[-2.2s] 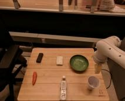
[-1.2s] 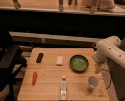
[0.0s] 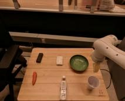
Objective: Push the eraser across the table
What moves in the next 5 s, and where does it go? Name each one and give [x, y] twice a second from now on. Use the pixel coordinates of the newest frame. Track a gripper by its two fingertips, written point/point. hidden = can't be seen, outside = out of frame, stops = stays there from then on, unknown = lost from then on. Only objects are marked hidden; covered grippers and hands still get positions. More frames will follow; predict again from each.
robot's right gripper: [95, 71]/[91, 57] [91, 68]/[86, 54] [86, 65]/[81, 52] [82, 63]/[77, 51] [78, 61]/[71, 49] [72, 60]/[65, 48] [70, 60]/[63, 48] [65, 58]/[58, 47] [64, 58]/[55, 47] [61, 58]/[53, 47] [59, 57]/[50, 47]

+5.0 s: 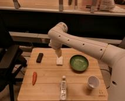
robot's right gripper: [59, 57]/[50, 47] [58, 58]/[49, 48] [56, 58]/[46, 49] [54, 58]/[44, 49] [53, 58]/[43, 50] [51, 59]/[41, 50] [50, 59]/[41, 51] [49, 59]/[40, 51] [48, 60]/[39, 52] [48, 60]/[38, 53] [46, 60]/[39, 55]

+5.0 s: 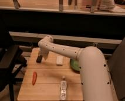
robot's right gripper: [46, 60]/[39, 55] [43, 59]/[42, 58] [43, 59]/[42, 59] [40, 60]/[40, 59] [40, 60]/[39, 60] [40, 60]/[39, 60] [40, 61]/[39, 60] [40, 61]/[39, 61] stops

